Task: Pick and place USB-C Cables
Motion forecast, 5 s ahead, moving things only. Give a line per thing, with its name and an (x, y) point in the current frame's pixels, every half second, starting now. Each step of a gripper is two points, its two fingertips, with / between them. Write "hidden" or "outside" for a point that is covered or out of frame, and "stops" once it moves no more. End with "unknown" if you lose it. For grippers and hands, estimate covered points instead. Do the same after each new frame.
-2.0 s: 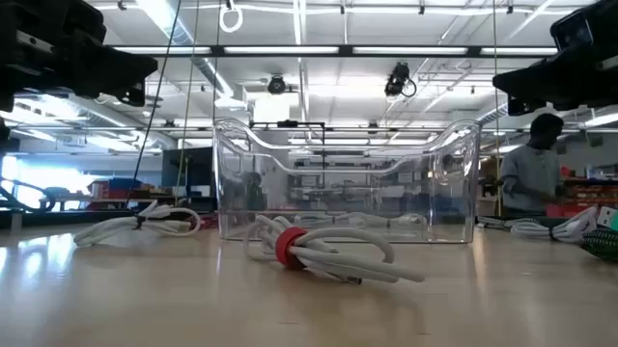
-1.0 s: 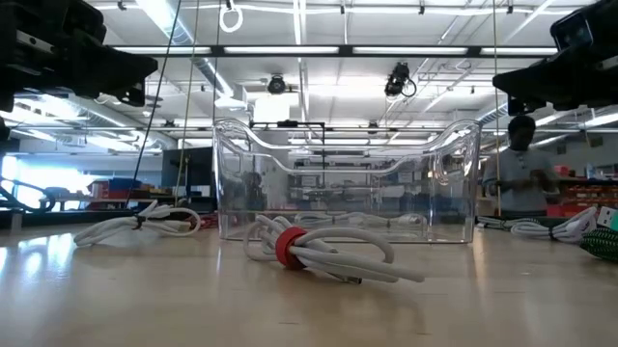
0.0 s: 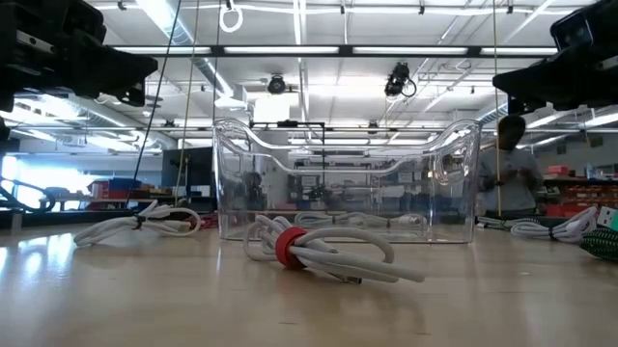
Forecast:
robot's left gripper: (157, 66)/(155, 65) (159, 63)/(157, 61) (155, 14)/(153, 11) (156, 12)/(153, 10) outside outside outside outside outside outside outside
robot's right gripper: (495, 83)/(494, 83) (497, 82)/(495, 82) (499, 59)/(497, 59) (501, 29)/(500, 30) outside outside outside outside (537, 41)/(538, 47) (510, 77)/(521, 82) (484, 147)/(500, 149)

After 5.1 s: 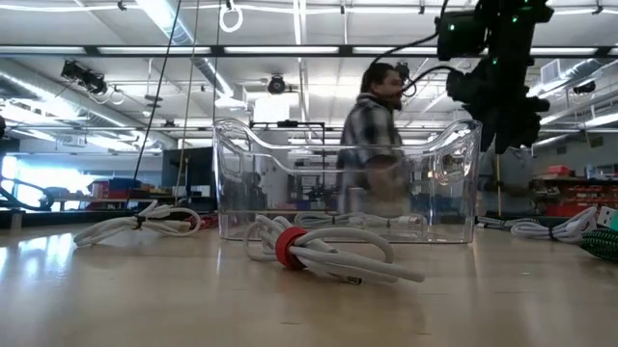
grey braided cable bundle: (506, 224) (506, 224) (506, 224) (504, 224) (499, 223) (465, 154) (424, 58) hidden hidden hidden hidden
robot's right gripper: (483, 154)/(499, 156) (491, 188)/(510, 191) (501, 207)/(520, 209) (495, 231)/(515, 232) (506, 231)/(508, 231) (462, 182)/(464, 183) (400, 45)/(401, 47) outside outside outside outside

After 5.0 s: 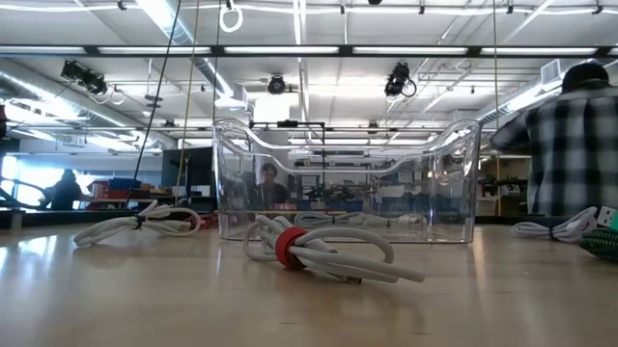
grey braided cable bundle: hidden hidden hidden hidden (308, 8) (280, 50) (300, 77) (325, 56) (330, 98) (335, 140) (326, 175)
robot's left gripper: outside outside outside outside outside (301, 39)/(301, 36) (335, 53)/(335, 51) (358, 36)/(358, 34) (366, 88)/(367, 86) (361, 138)/(362, 136) (354, 172)/(354, 171)

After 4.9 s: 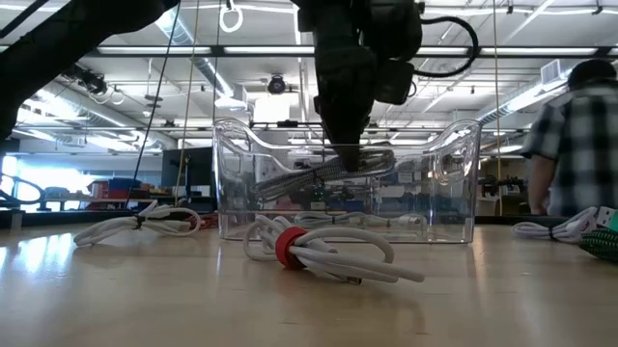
grey braided cable bundle: (325, 175) (327, 174) (333, 190) (328, 212) (327, 219) stops
robot's left gripper: (353, 172)/(353, 171) (355, 173)/(355, 172) (359, 192)/(359, 191) (354, 218)/(354, 218) (353, 230)/(353, 230) (356, 231)/(356, 230) (374, 190)/(378, 184) (344, 133)/(354, 126) (292, 136)/(302, 135) (279, 120)/(289, 118) (240, 26)/(252, 16)

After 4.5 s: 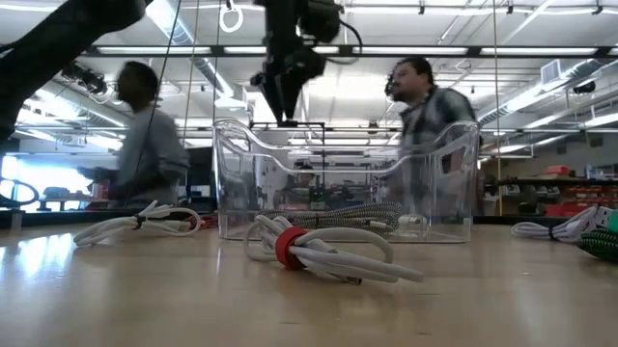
red cable bundle: (212, 221) (212, 221) (212, 221) (212, 221) (212, 221) (212, 221) (214, 221) (218, 211) (254, 102) (289, 24) (320, 69)
robot's left gripper: (279, 120)/(289, 118) (240, 26)/(252, 16) (213, 37)/(223, 30) (184, 142)/(198, 142) (192, 189)/(210, 186) (209, 196)/(226, 192) (209, 226)/(226, 224) (214, 225)/(216, 225) (256, 99)/(257, 98) outside (315, 18)/(315, 16)

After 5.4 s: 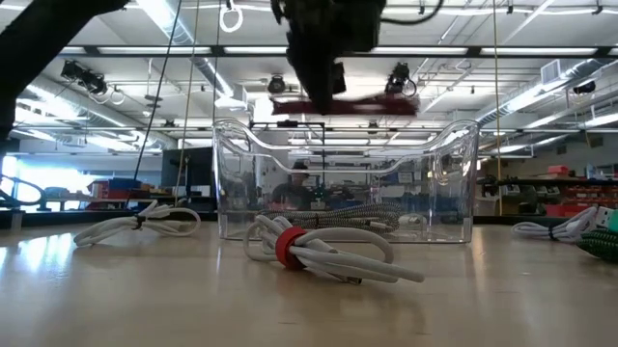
red cable bundle: (344, 105) (355, 147) (346, 155) (337, 179) (334, 208) (343, 211) stops
robot's left gripper: (326, 114)/(326, 113) (336, 150)/(336, 149) (324, 157)/(325, 157) (295, 198)/(295, 198) (323, 213)/(324, 213) (321, 214)/(323, 212) (326, 159)/(332, 151) (349, 8)/outside outside outside outside
robot's right gripper: outside outside outside outside outside outside outside outside outside (542, 42)/(556, 61) (543, 165)/(566, 172)

